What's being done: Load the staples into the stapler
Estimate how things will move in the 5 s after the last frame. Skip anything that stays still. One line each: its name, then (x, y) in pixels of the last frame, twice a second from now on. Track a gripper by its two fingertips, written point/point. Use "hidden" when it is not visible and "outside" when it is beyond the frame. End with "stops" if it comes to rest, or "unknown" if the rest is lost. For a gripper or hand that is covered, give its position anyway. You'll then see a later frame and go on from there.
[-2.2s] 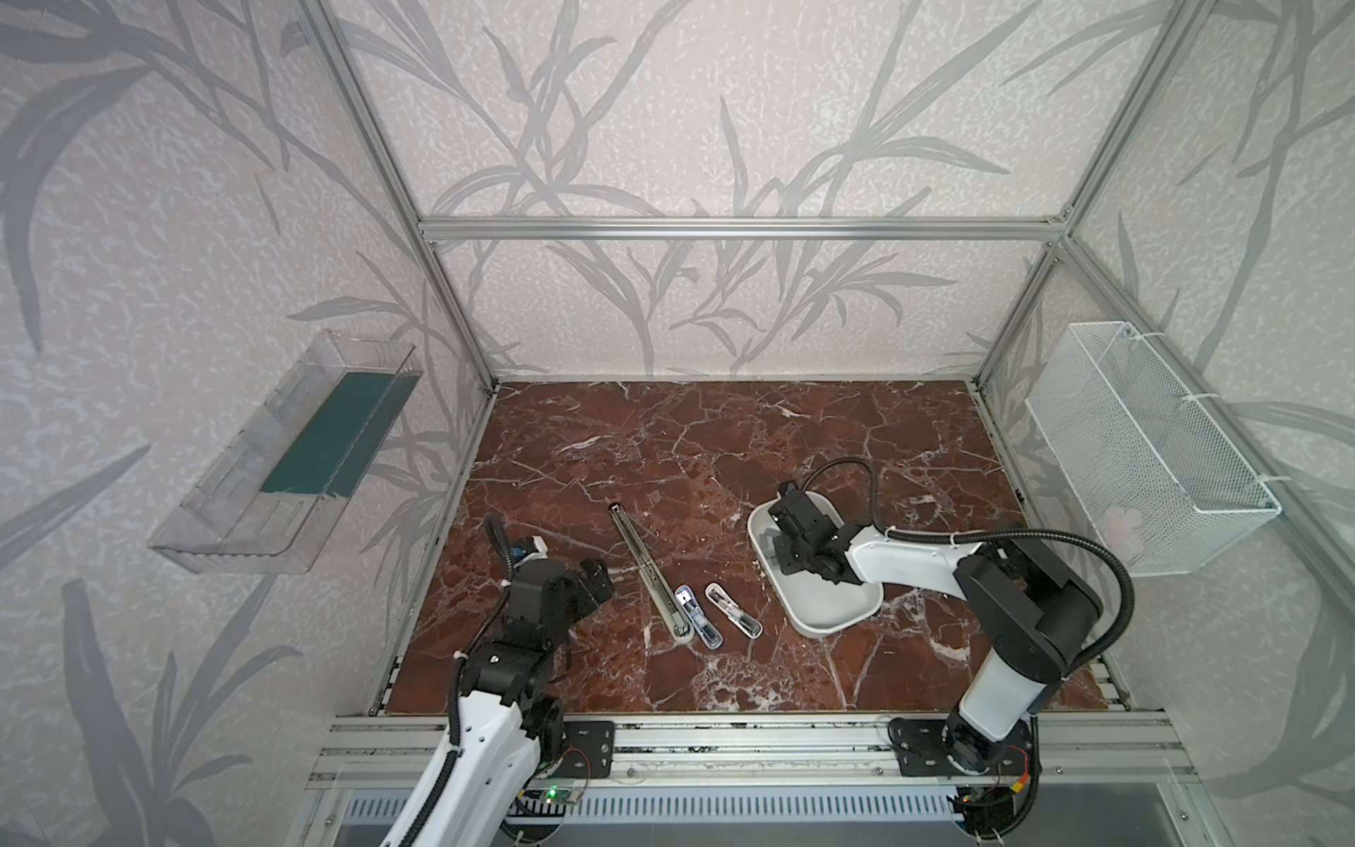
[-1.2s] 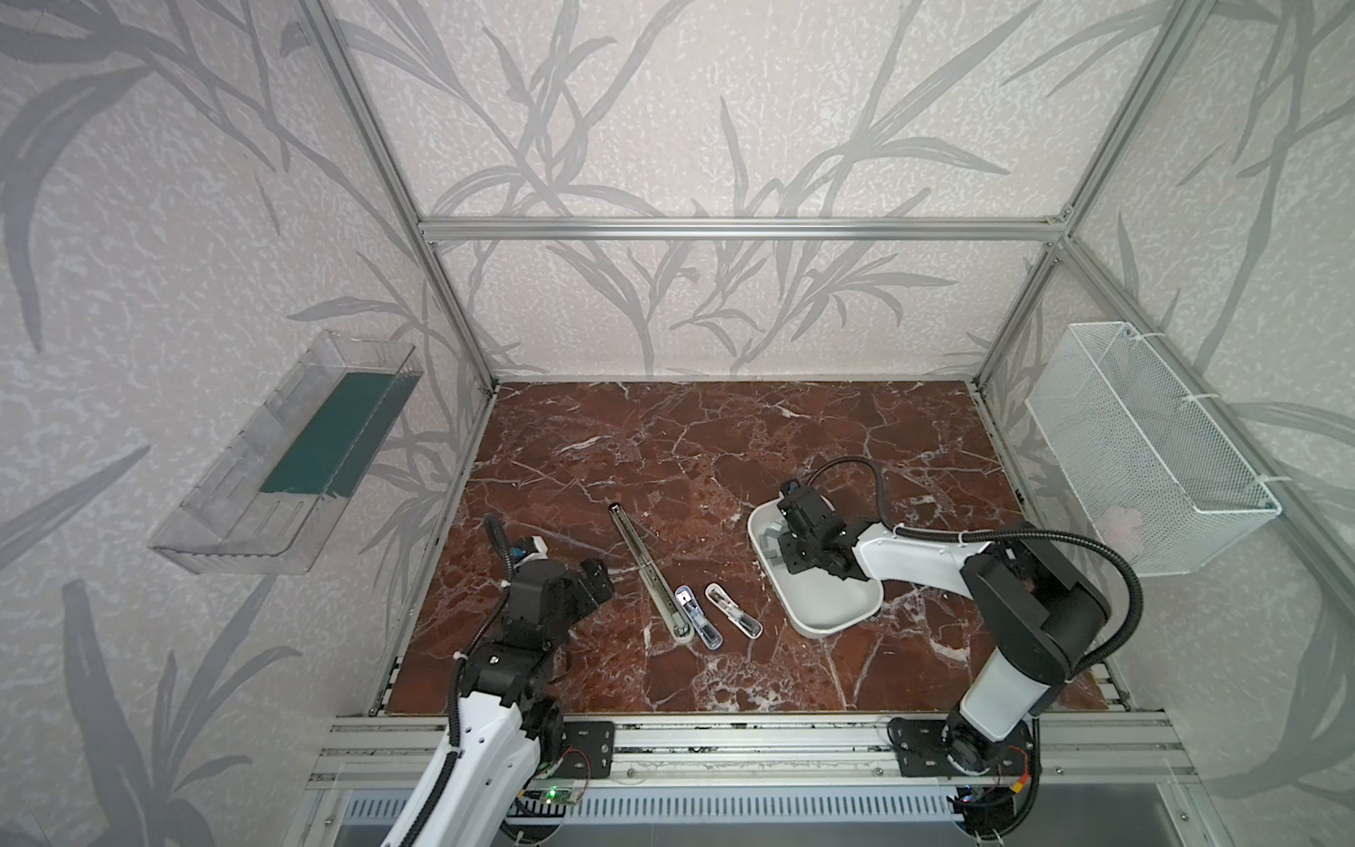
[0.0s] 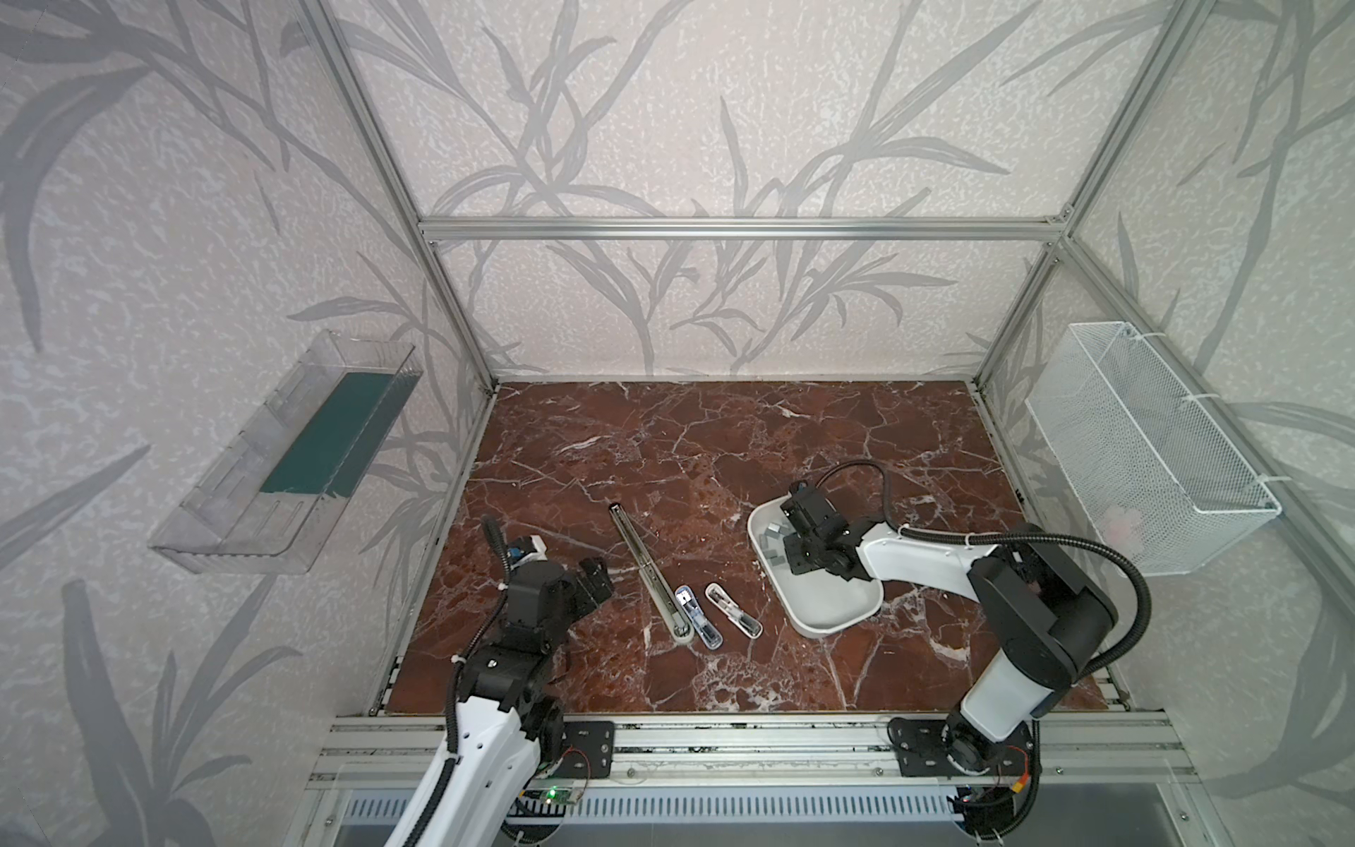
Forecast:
robot's right gripper: (797, 548)/(808, 545) (797, 550)/(812, 546) (808, 550)/(819, 547) (811, 550)/(817, 548) (805, 529)/(810, 528) (738, 598)/(742, 595) (703, 610)/(707, 607) (698, 615)/(702, 612) stops

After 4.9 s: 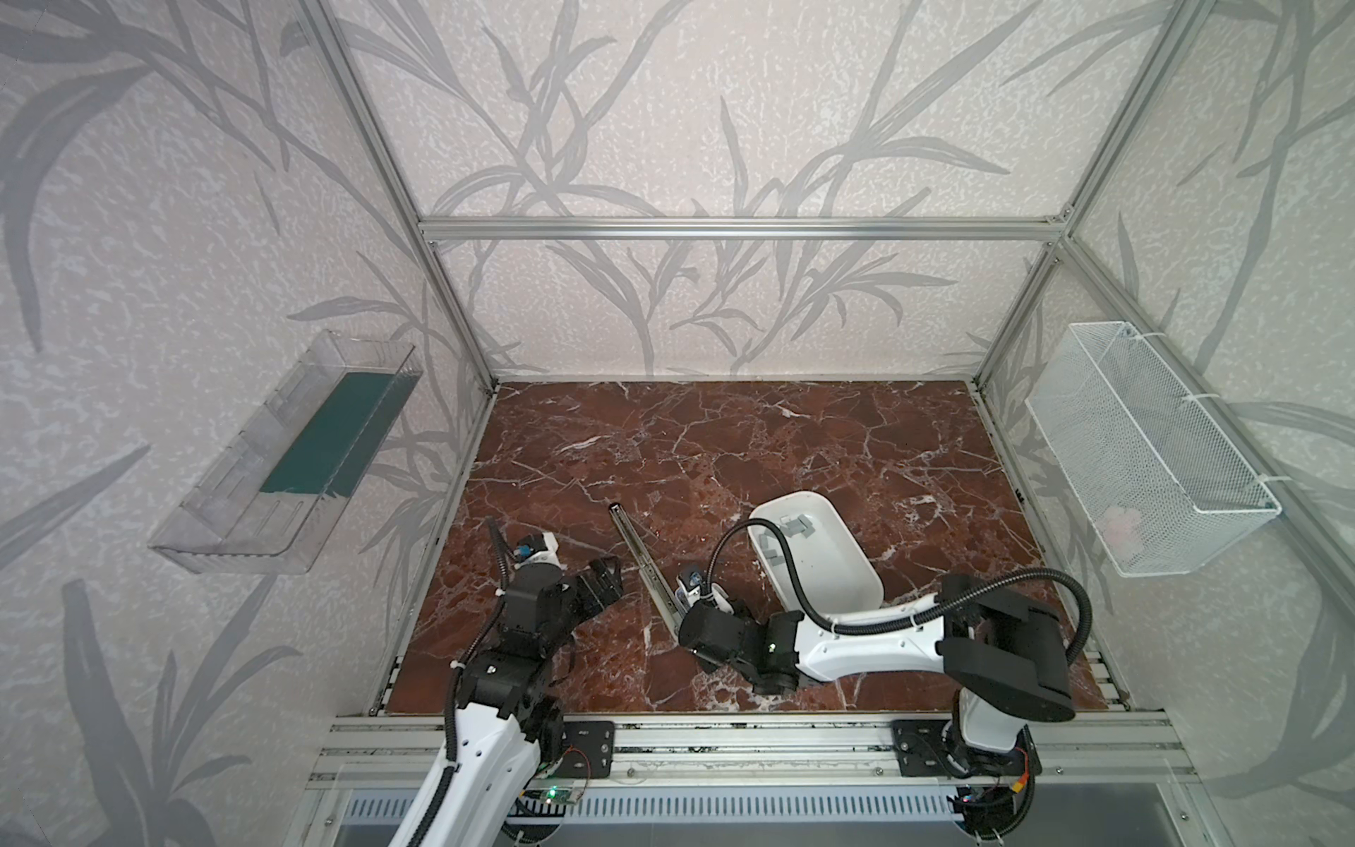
robot's right gripper: (697, 620)/(702, 617) (699, 619)/(703, 616) (698, 616)/(702, 613) (697, 618)/(702, 615) (698, 618)/(702, 615) (700, 622)/(704, 619) (702, 624)/(707, 621) (700, 627)/(713, 618) (763, 535)/(781, 531) (809, 511)/(824, 512) (799, 518)/(812, 518)

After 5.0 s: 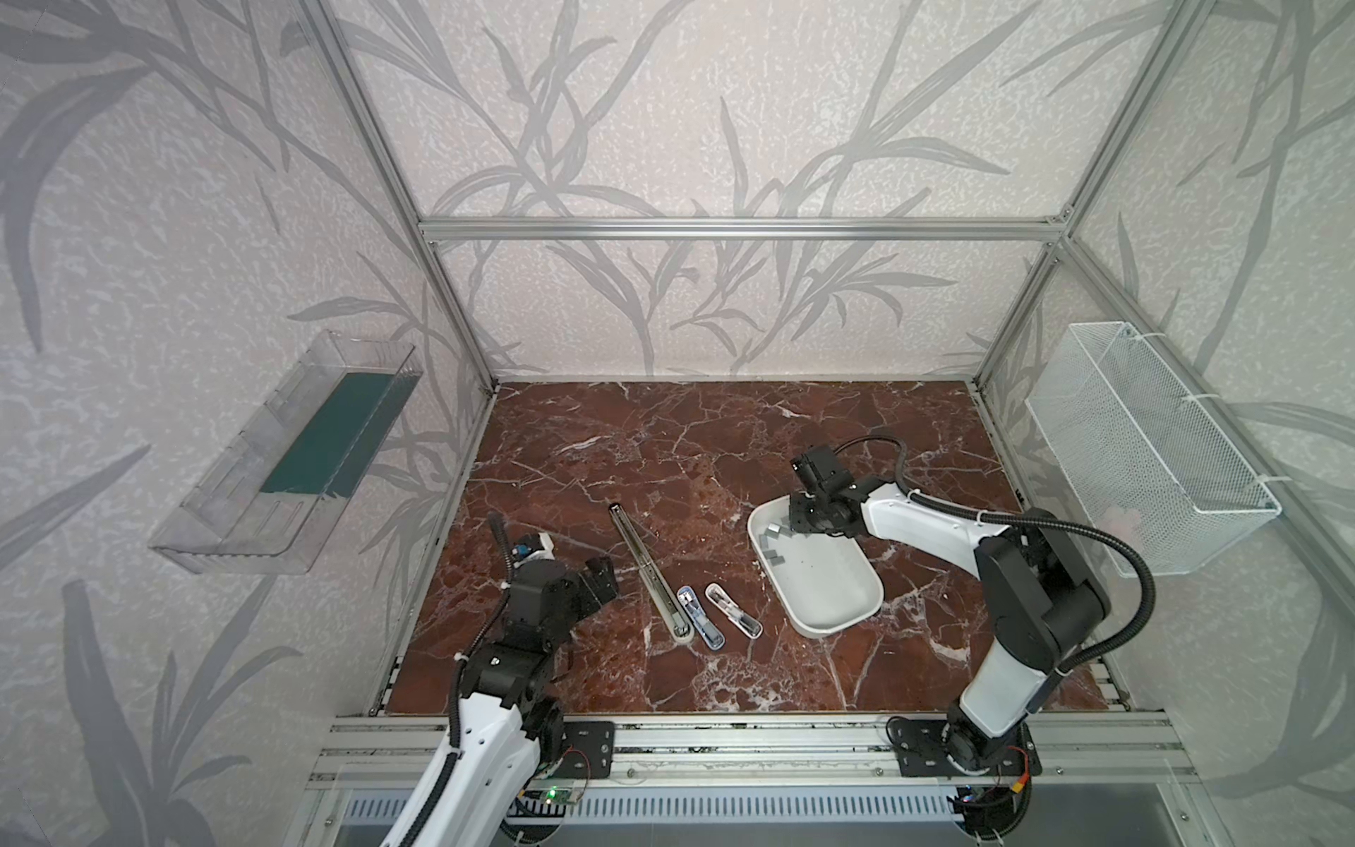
robot's right gripper: (798, 516)/(810, 516) (796, 522)/(808, 523) (800, 531)/(817, 532) (796, 540)/(814, 540) (801, 545)/(820, 545) (803, 550)/(818, 550) (811, 551)/(822, 551) stops

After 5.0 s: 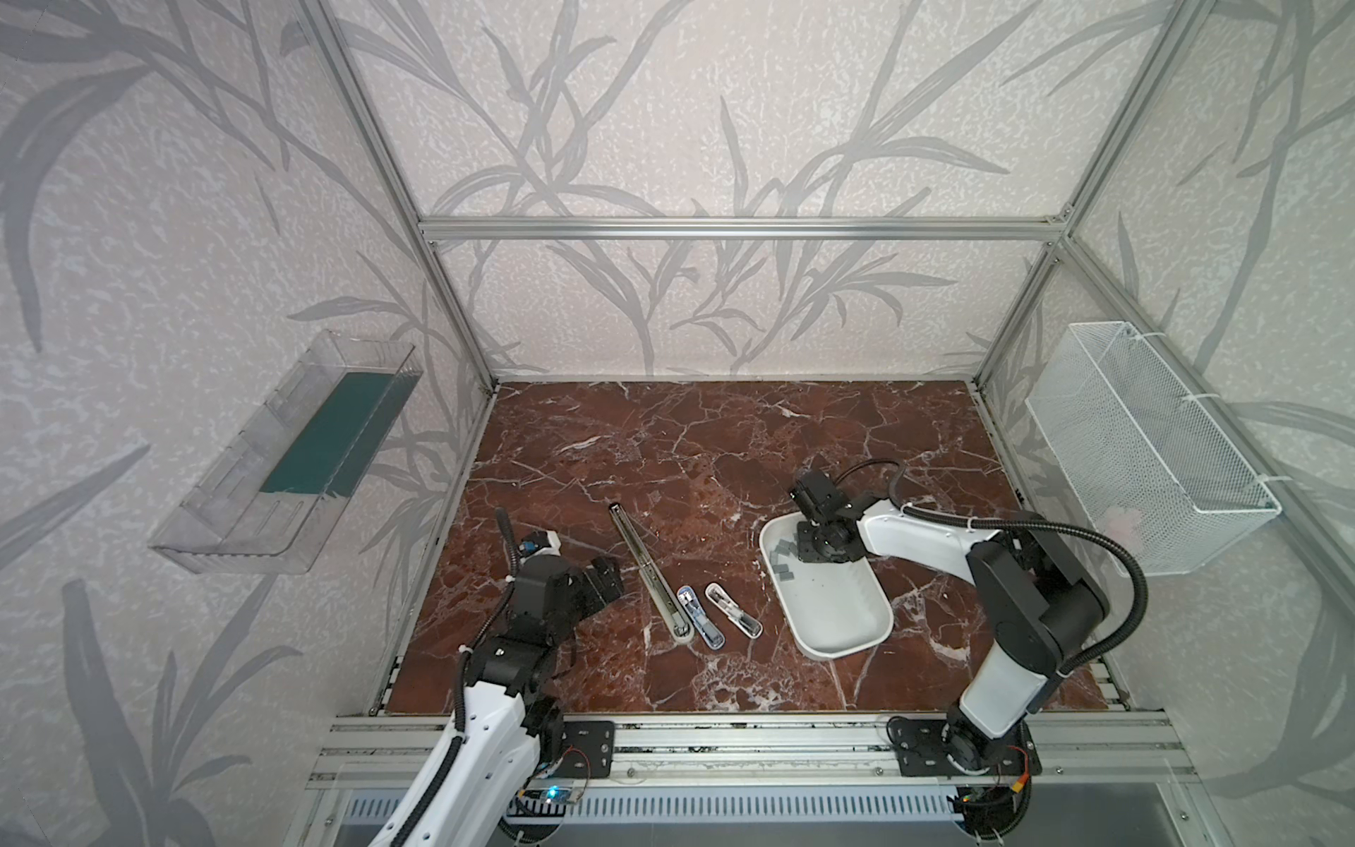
robot's left gripper: (571, 586)/(616, 562) (575, 581)/(619, 560) (575, 582)/(618, 561) (573, 584)/(618, 562) (573, 584)/(618, 562) (573, 583)/(617, 561) (573, 582)/(617, 561) (575, 582)/(618, 561) (588, 583)/(629, 566) (610, 584)/(648, 570) (609, 581)/(647, 567)
robot's right gripper: (816, 548)/(821, 548) (812, 550)/(819, 549) (827, 565)/(832, 564) (819, 558)/(833, 557) (825, 564)/(837, 563) (825, 564)/(833, 563) (826, 563)/(831, 563) (804, 557)/(809, 555) (748, 599)/(752, 595) (735, 605)/(739, 601) (736, 609)/(739, 605)

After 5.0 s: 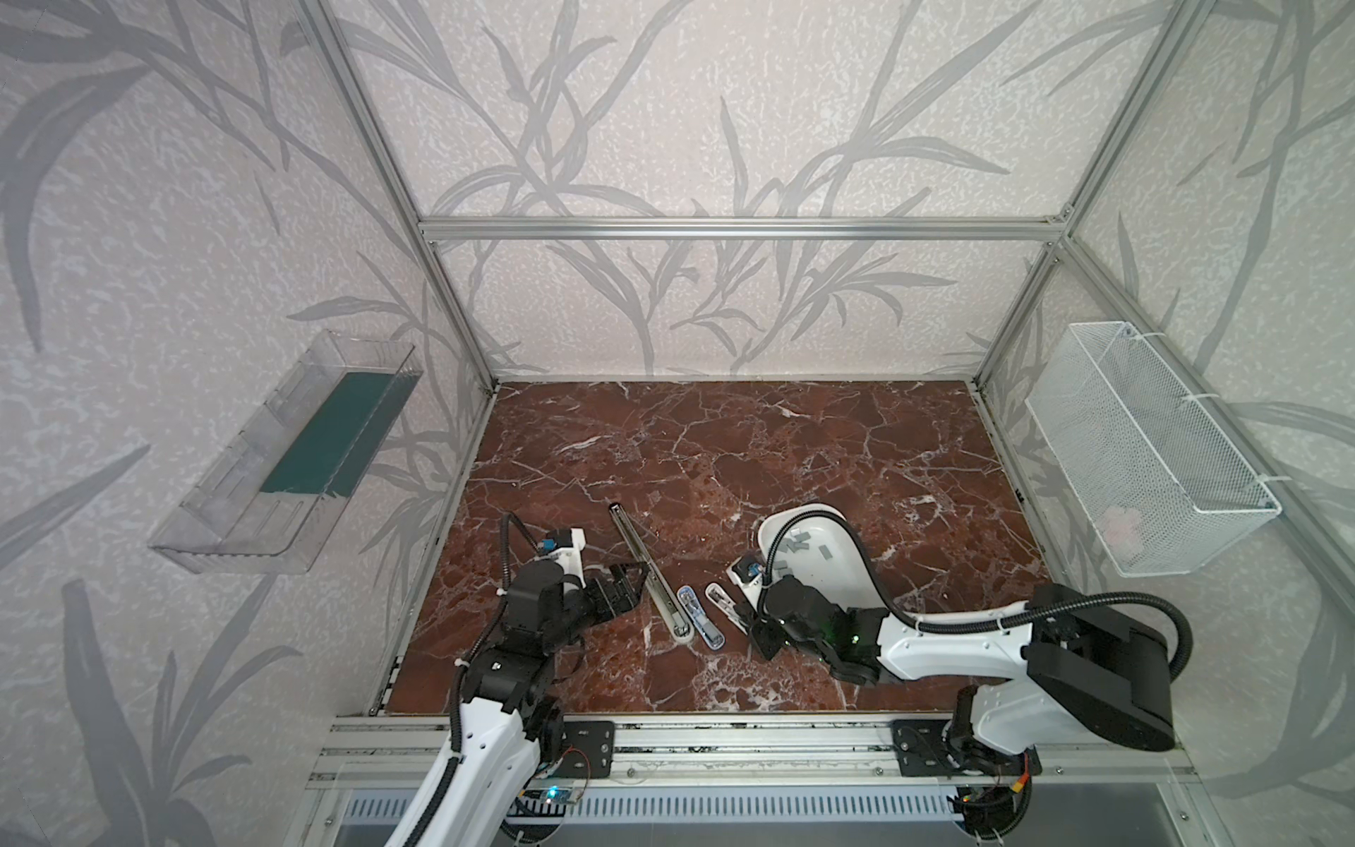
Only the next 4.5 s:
robot's right gripper: (736, 609)/(739, 605) (739, 615)/(742, 611) (739, 617)/(742, 613) (740, 618)/(744, 614) (742, 617)/(748, 610) (745, 616)/(751, 610) (740, 619)/(749, 608) (742, 614)/(745, 612) (738, 602)/(741, 599) (810, 545)/(816, 544)

